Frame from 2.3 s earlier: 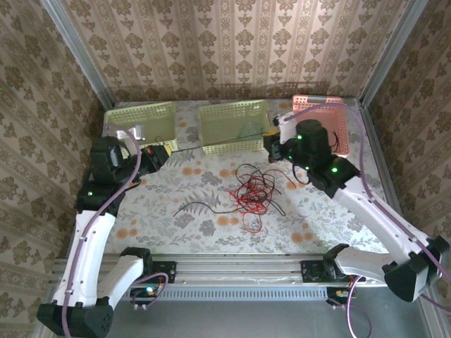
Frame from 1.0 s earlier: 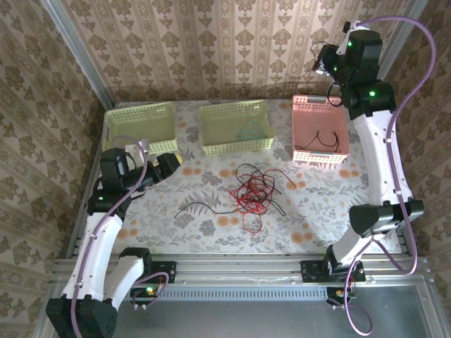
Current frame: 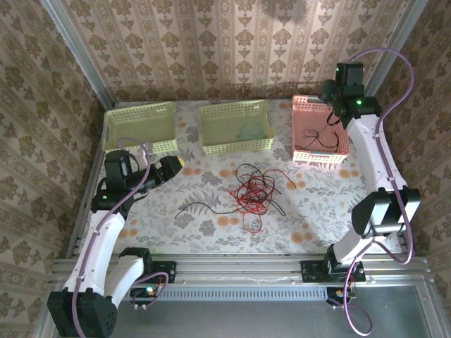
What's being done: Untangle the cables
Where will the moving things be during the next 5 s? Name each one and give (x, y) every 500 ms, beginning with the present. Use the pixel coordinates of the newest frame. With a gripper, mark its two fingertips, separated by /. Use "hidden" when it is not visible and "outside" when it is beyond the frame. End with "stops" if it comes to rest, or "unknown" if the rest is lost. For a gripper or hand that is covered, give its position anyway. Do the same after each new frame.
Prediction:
black cable: (223, 199) (223, 199) (223, 199) (222, 199) (235, 173) (210, 142) (192, 113) (187, 109) (198, 150) (207, 161) (225, 142)
red cable: (252, 201) (252, 201) (252, 201) (252, 201) (243, 190) (252, 184) stops
red cable: (250, 202) (250, 202) (250, 202) (250, 202) (240, 189) (249, 185) stops
black cable: (255, 182) (255, 182) (255, 182) (255, 182) (246, 189) (252, 188) stops
black cable: (266, 195) (266, 195) (266, 195) (266, 196) (264, 195) (272, 195) stops
red cable: (266, 184) (266, 184) (266, 184) (266, 184) (261, 182) (264, 176) stops
red cable: (254, 195) (254, 195) (254, 195) (254, 195) (245, 187) (253, 182) stops
robot's left gripper: (172, 170)/(183, 162) (203, 191)/(218, 188) (233, 192)/(248, 195) (245, 190)/(246, 190) (223, 155)/(224, 156) (191, 129)/(191, 129) (181, 106)/(181, 106) (177, 97)/(178, 97) (194, 126)/(194, 126) (202, 139)/(202, 139) (195, 149)/(203, 152)
robot's right gripper: (330, 88)/(341, 93) (284, 139)/(299, 139) (265, 199)/(278, 196) (273, 199)/(273, 199) (285, 191)/(285, 191) (291, 192)/(291, 192) (281, 181)/(292, 182) (246, 171)/(259, 163) (214, 154)/(231, 136) (204, 155)/(219, 135) (216, 144)/(217, 143)

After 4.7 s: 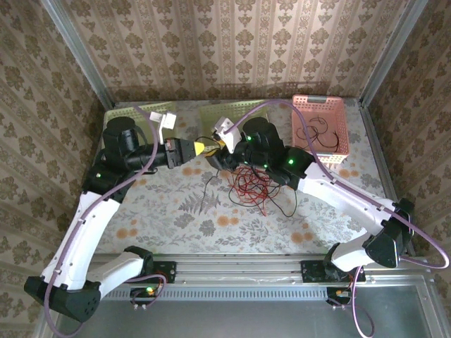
black cable: (210, 165) (247, 120) (293, 104) (307, 113) (303, 118) stops
red cable: (252, 184) (252, 184) (252, 184) (252, 184) (252, 184) (252, 184) (252, 184) (253, 184) (251, 184) (254, 175) (267, 146)
red cable: (249, 185) (249, 185) (249, 185) (249, 185) (249, 185) (249, 185) (249, 187) (249, 188) (244, 189) (232, 186) (211, 179)
black cable: (252, 188) (252, 188) (252, 188) (252, 188) (252, 188) (252, 188) (252, 188) (252, 188) (250, 188) (246, 186) (242, 184)
robot's left gripper: (203, 147)/(203, 147) (182, 152)/(196, 153) (180, 165)/(196, 162) (183, 169)/(198, 165) (216, 187)/(231, 185) (229, 188)/(239, 187) (232, 192)/(241, 192) (235, 193)/(236, 193) (229, 193)/(230, 193) (202, 180)/(203, 180) (163, 174)/(164, 174)
robot's right gripper: (206, 152)/(216, 139) (238, 121)/(239, 121) (320, 75)/(321, 75) (311, 106)/(326, 108) (286, 128)/(301, 128) (257, 190)/(268, 186) (253, 191)/(257, 189) (260, 181)/(261, 181) (258, 189)/(262, 187) (266, 168)/(266, 168) (296, 133)/(297, 133)

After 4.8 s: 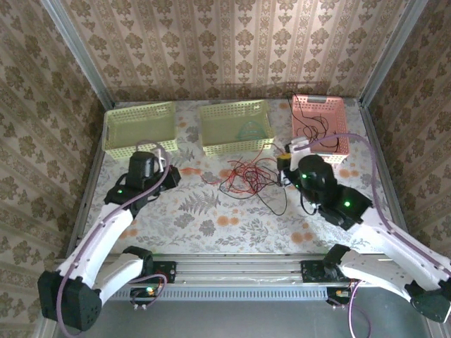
red cable: (261, 161) (274, 124) (265, 121) (245, 125) (241, 126) (247, 126) (217, 95) (169, 71) (141, 91) (141, 121) (143, 128)
red cable: (218, 179) (201, 180) (199, 184) stops
robot's left gripper: (178, 173)/(179, 173) (153, 177)/(154, 177) (136, 180)/(139, 178) (171, 167)/(188, 163) (224, 157)/(243, 169) (247, 144)/(248, 144) (199, 83)/(200, 84) (160, 66)/(161, 66) (145, 76)/(146, 76) (138, 114)/(139, 113) (122, 122)/(138, 112)
robot's right gripper: (282, 155)/(283, 155) (297, 107)/(298, 106) (305, 83)/(306, 83) (251, 109)/(251, 108) (251, 106)/(251, 106) (258, 111)/(259, 111) (274, 136)/(295, 134) (266, 151)/(285, 150) (265, 163)/(283, 162) (262, 164)/(279, 163) (261, 164)/(279, 163)

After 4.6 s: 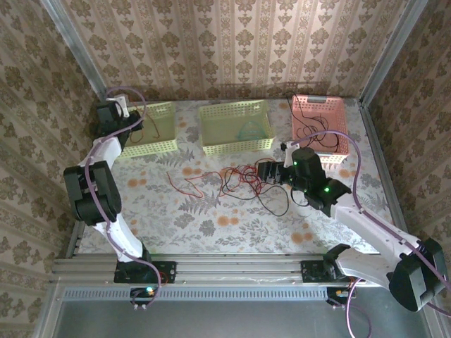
red cable: (199, 184) (199, 184) (199, 184) (199, 180) (197, 169) (176, 157) (135, 139) (115, 122) (112, 115) (126, 123) (138, 125)
robot's left gripper: (138, 115)/(139, 115) (118, 120)/(133, 109) (162, 157)/(183, 149) (187, 191)/(208, 190) (198, 184)/(198, 184) (173, 140)/(174, 140) (143, 107)/(143, 107) (116, 84)/(117, 84) (105, 68)/(105, 68) (123, 95)/(124, 95) (133, 108)/(148, 99)
robot's right gripper: (261, 164)/(279, 163) (262, 164)/(279, 163) (267, 176)/(284, 176) (255, 176)/(271, 175) (250, 178)/(266, 176) (251, 176)/(267, 174) (253, 180)/(269, 178) (252, 180)/(268, 178) (251, 184)/(266, 182) (250, 186)/(265, 185) (250, 180)/(266, 179)

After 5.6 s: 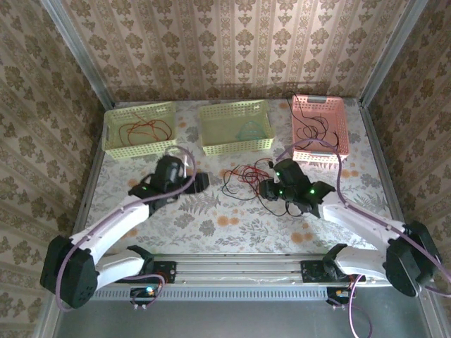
black cable: (241, 184) (241, 184) (241, 184) (241, 184) (236, 175) (229, 158) (234, 125) (251, 83) (286, 69) (302, 93) (304, 120)
black cable: (268, 193) (268, 194) (268, 194) (268, 194) (257, 194) (234, 201) (228, 211) (234, 207) stops
red cable: (249, 178) (249, 180) (249, 180) (249, 180) (244, 180) (231, 187) (226, 196) (227, 192) stops
robot's left gripper: (189, 179)/(206, 178) (200, 202)/(216, 200) (203, 196)/(218, 194) (205, 195)/(222, 194) (204, 197)/(224, 195) (199, 185)/(219, 184) (208, 186)/(224, 185) (208, 189)/(225, 188) (196, 186)/(214, 184) (189, 190)/(208, 187) (189, 192)/(207, 188)
robot's right gripper: (263, 185)/(270, 184) (248, 175)/(257, 172) (249, 171)/(249, 171) (241, 172)/(254, 164) (247, 164)/(247, 164) (240, 145)/(240, 144) (249, 107)/(249, 107) (274, 28)/(274, 28) (296, 39)/(296, 39) (337, 49)/(337, 49) (335, 113)/(335, 113)

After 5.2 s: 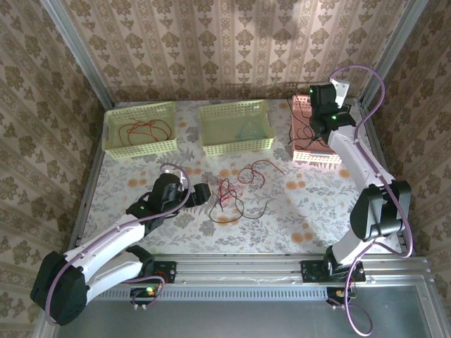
black cable: (304, 125) (321, 69) (329, 102) (322, 124) (315, 128) stops
black cable: (234, 207) (234, 207) (234, 207) (234, 207) (234, 207) (234, 207) (233, 208) (233, 207) (234, 204) (234, 202) (237, 186)
robot's left gripper: (189, 192)/(208, 189) (189, 192)/(208, 188) (188, 193)/(206, 189) (189, 194)/(207, 190) (192, 194)/(210, 191) (213, 194)/(224, 193) (216, 195)/(222, 195) (216, 197)/(217, 197) (203, 179)/(213, 179) (207, 175)/(215, 174) (209, 187)/(216, 187)
robot's right gripper: (339, 107)/(339, 107) (353, 53)/(354, 53) (367, 70)/(367, 70) (346, 110)/(347, 111) (327, 114)/(339, 117) (253, 182)/(260, 180) (236, 192)/(237, 192) (234, 182)/(241, 181) (236, 191)/(236, 191) (238, 187)/(238, 186) (242, 177)/(242, 177)

